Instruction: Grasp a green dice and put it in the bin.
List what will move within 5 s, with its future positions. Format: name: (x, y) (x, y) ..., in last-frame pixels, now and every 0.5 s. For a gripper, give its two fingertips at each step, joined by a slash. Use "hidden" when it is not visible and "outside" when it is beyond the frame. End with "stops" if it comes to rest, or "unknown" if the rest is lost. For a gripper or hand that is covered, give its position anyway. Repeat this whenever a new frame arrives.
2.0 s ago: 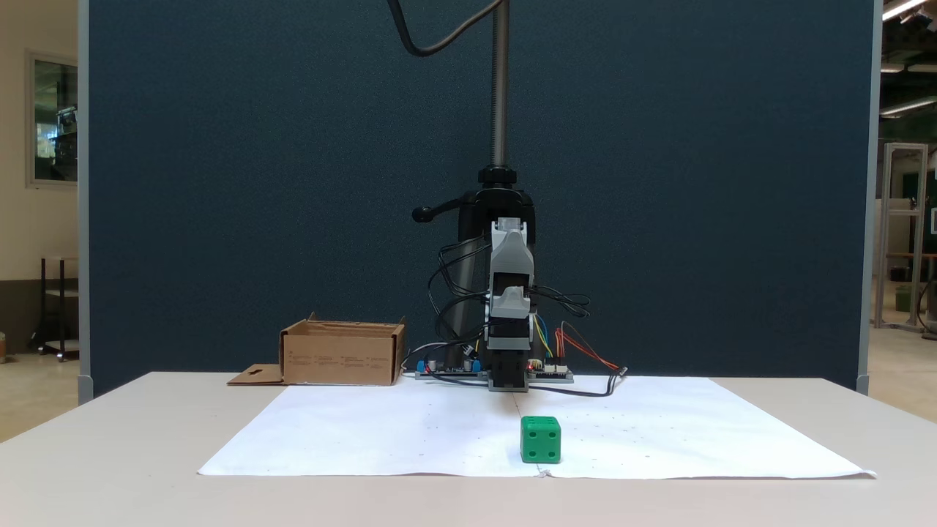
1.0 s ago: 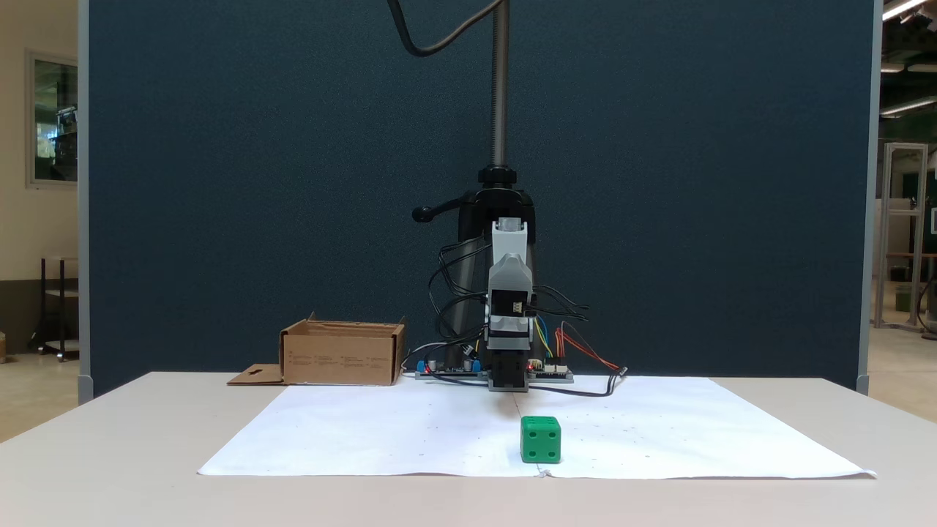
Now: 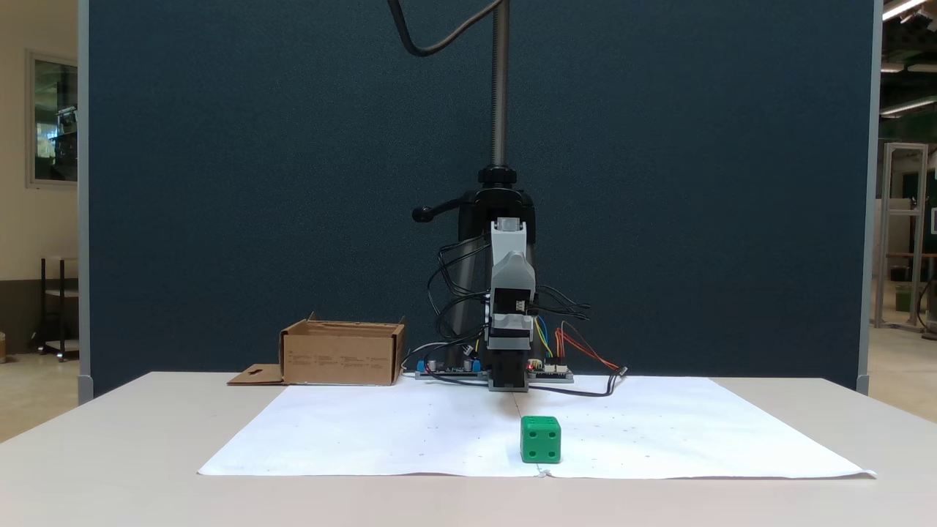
gray robot gripper: (514, 258)/(512, 321) (514, 256)/(512, 321) (514, 249)/(512, 312) (515, 207)/(513, 272) (515, 176)/(511, 243) (521, 211)/(520, 262) (524, 293)/(520, 300) (521, 325)/(521, 322) (524, 350)/(523, 344) (529, 356)/(527, 350) (532, 376)/(531, 369)

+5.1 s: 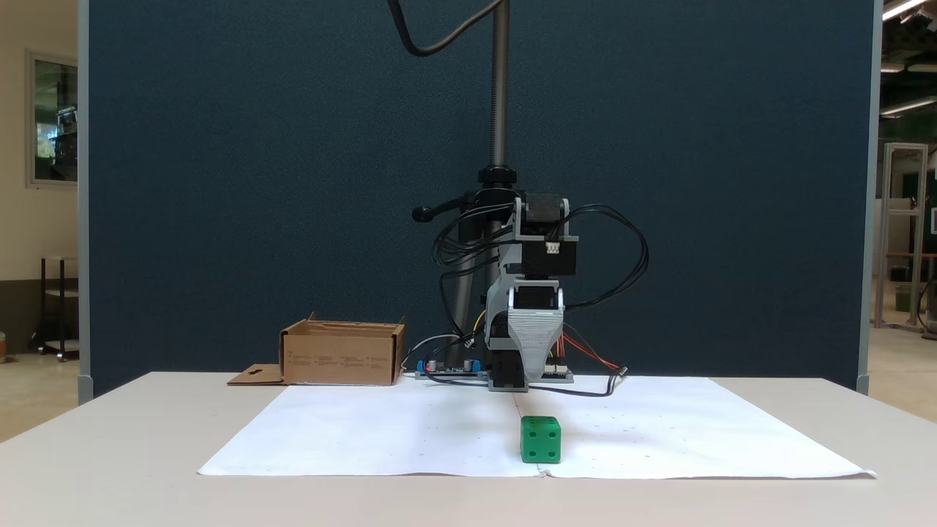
green dice: (540, 441) (540, 441) (540, 441) (540, 441) (540, 441) (540, 441) (540, 441) (532, 439) (495, 413) (434, 358) (373, 304)
gray robot gripper: (533, 381)/(531, 373) (539, 408)/(537, 398) (541, 431)/(537, 418) (541, 449)/(537, 432) (539, 458)/(536, 440) (537, 466)/(535, 446) (536, 468)/(534, 449) (527, 461)/(526, 446) (486, 431)/(492, 420) (420, 370)/(437, 368) (354, 309)/(383, 317)

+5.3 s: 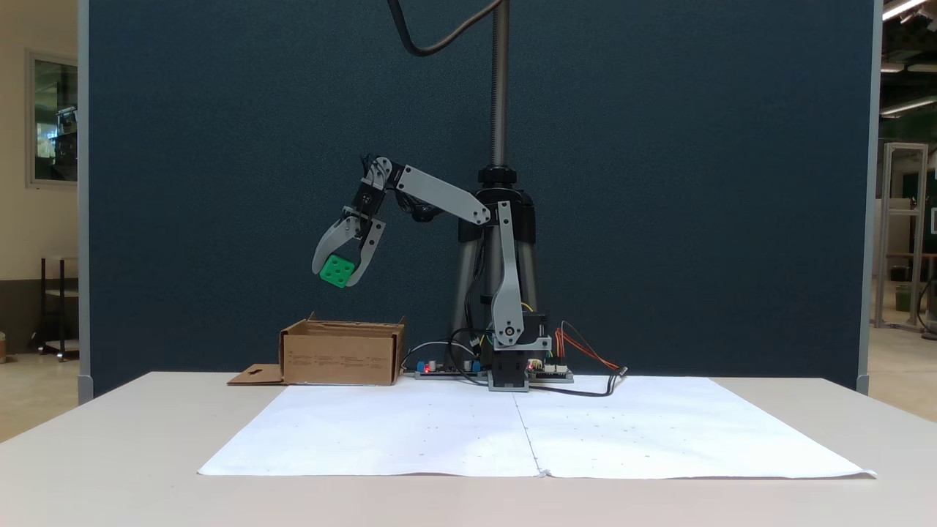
green dice: (337, 271) (350, 309) hidden hidden hidden hidden hidden hidden hidden hidden hidden
gray robot gripper: (315, 272)/(350, 285) (329, 313)/(367, 316) (321, 321)/(365, 329) (334, 293)/(377, 315) (348, 266)/(389, 300) (429, 259)/(452, 304) (529, 269)/(527, 321) (517, 310)/(516, 351) (507, 384)/(507, 403) (512, 292)/(510, 350) (515, 243)/(514, 303)

